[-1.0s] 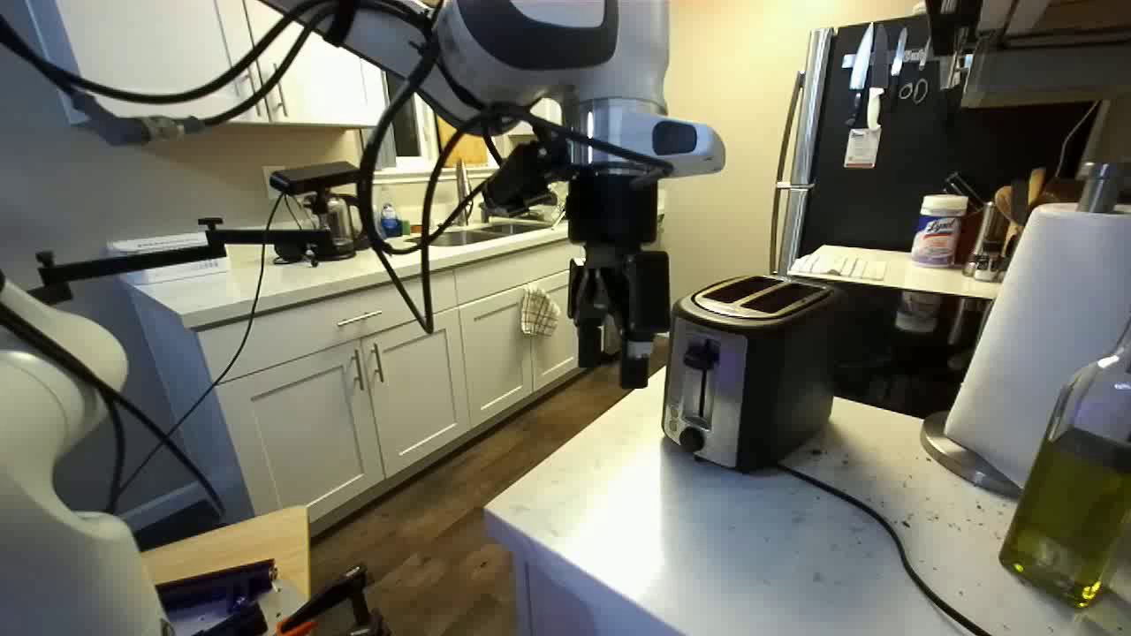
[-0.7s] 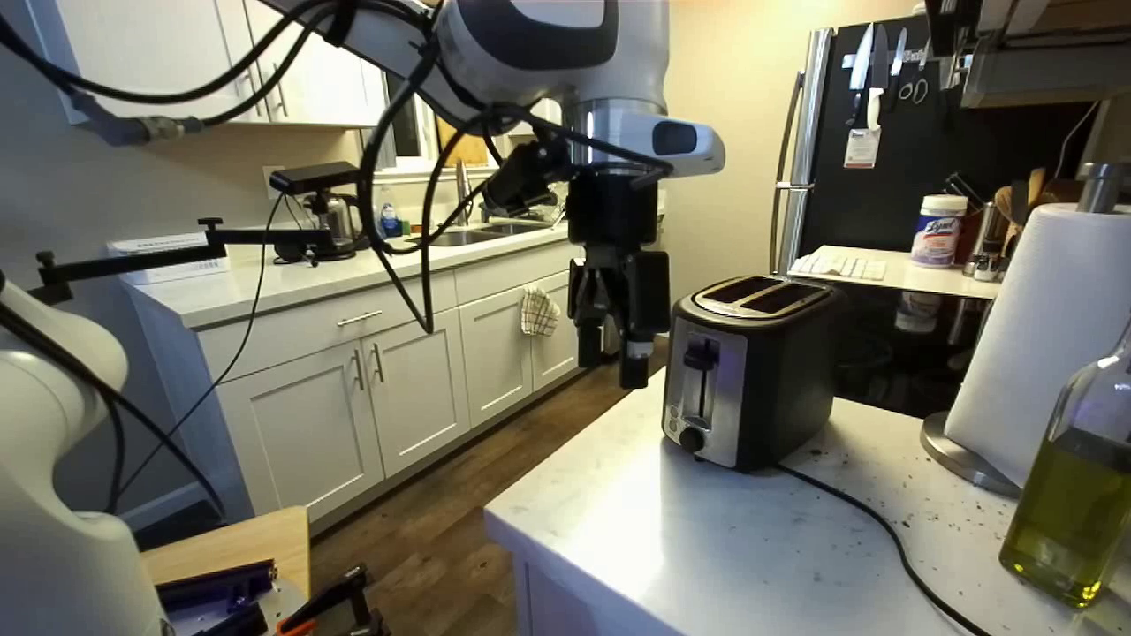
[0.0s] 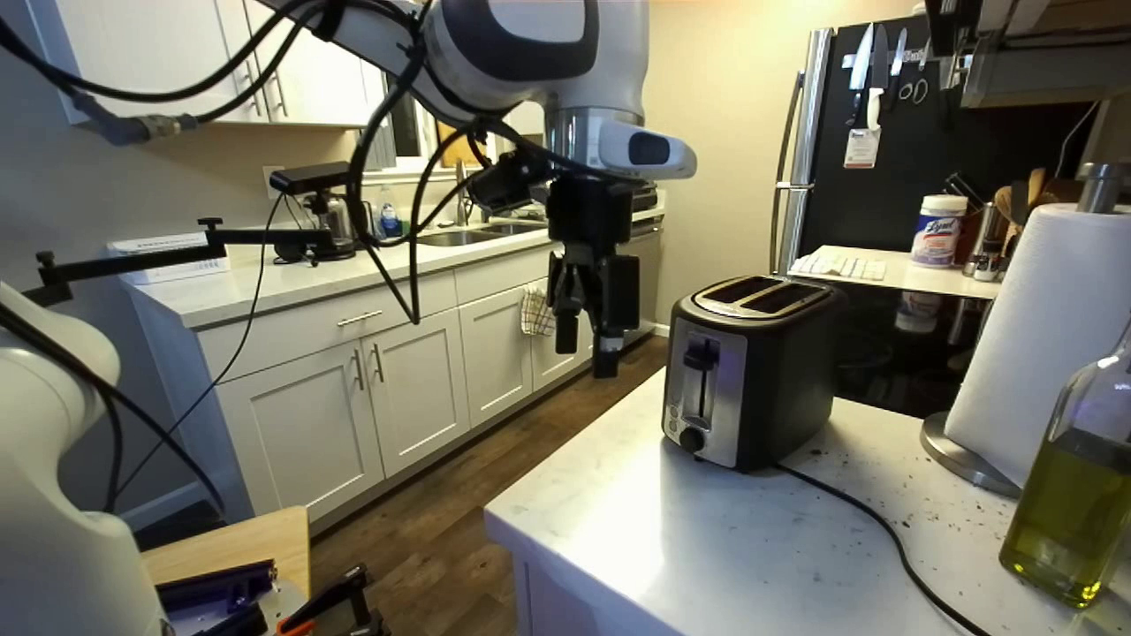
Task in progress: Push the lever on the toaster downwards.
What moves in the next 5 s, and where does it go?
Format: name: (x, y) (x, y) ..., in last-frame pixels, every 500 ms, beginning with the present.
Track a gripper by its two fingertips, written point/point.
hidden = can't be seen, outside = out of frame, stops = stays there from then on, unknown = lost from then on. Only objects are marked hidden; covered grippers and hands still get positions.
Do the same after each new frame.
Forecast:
gripper: (602, 377)/(567, 355) (593, 371)/(559, 346) (614, 367)/(577, 345) (618, 362)/(581, 341) (618, 362)/(580, 341) (618, 362)/(580, 341) (625, 373)/(589, 347) (637, 382)/(615, 362) (669, 347)/(665, 345) (682, 345)/(672, 340) (686, 345)/(670, 338)

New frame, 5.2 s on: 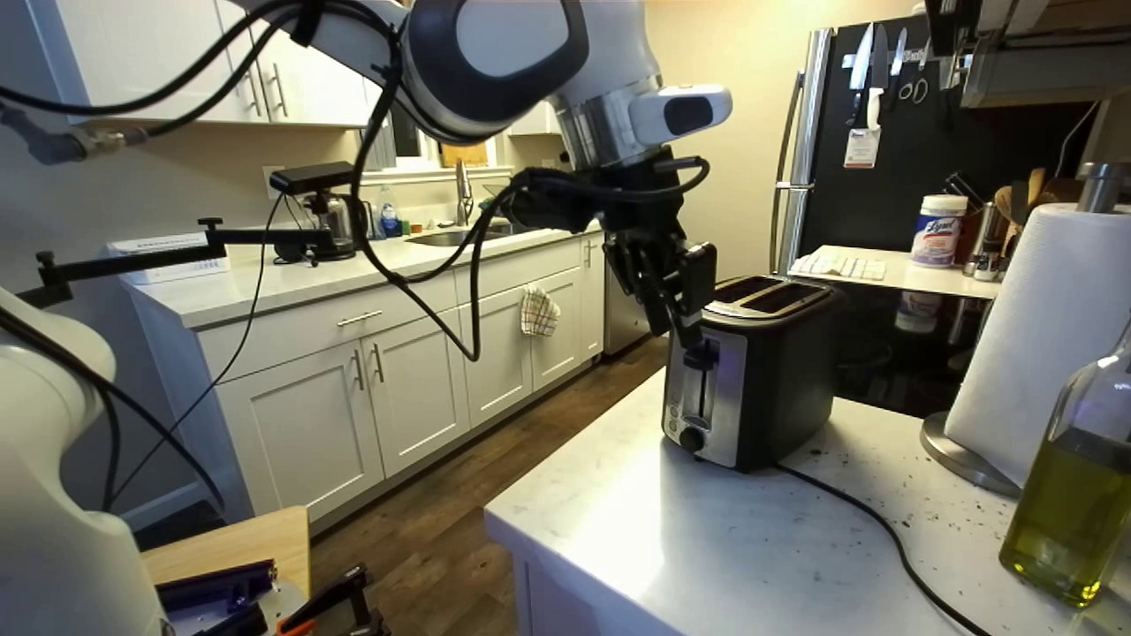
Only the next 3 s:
gripper: (691, 345)/(665, 335) (688, 349)/(674, 344) (715, 338)/(714, 338) (709, 333)/(708, 333) (697, 331)/(696, 331) (688, 322)/(688, 321) (682, 334)/(681, 333)

